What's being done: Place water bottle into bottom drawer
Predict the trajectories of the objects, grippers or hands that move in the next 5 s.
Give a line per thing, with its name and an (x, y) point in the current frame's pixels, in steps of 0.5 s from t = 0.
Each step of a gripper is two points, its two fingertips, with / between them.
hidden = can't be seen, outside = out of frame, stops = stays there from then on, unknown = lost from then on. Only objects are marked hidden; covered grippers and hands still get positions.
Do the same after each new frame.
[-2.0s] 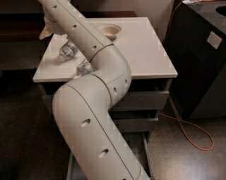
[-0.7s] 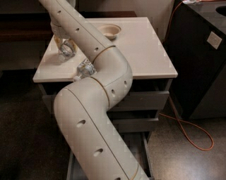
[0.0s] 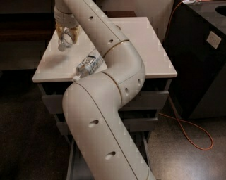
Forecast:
clear plastic water bottle: (68, 37) (66, 27) (62, 29) (57, 40) (56, 46) (54, 51) (53, 66) (60, 90) (65, 103) (67, 106) (73, 116)
robot gripper with yellow fingers: (60, 40)/(75, 43) (57, 29)/(75, 34) (52, 31)/(72, 35) (47, 42)/(70, 44) (47, 50)/(70, 49) (47, 58)/(70, 54) (52, 78)/(72, 67) (61, 103)/(76, 88) (68, 116)/(79, 99) (69, 118)/(81, 102) (75, 128)/(86, 111)

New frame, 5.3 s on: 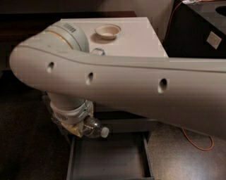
clear plastic water bottle: (79, 124) (90, 141) (98, 148) (102, 150) (105, 148) (108, 149) (111, 150) (115, 153) (119, 155) (118, 158) (118, 162)
robot gripper with yellow fingers: (81, 137)/(90, 120) (90, 154)/(99, 137) (99, 161)/(106, 144) (106, 162)/(111, 146) (110, 159)/(115, 145) (112, 159)/(117, 146) (115, 160)/(120, 148) (118, 161)/(123, 150) (121, 163)/(125, 153) (120, 166)/(125, 156) (119, 168)/(124, 159)

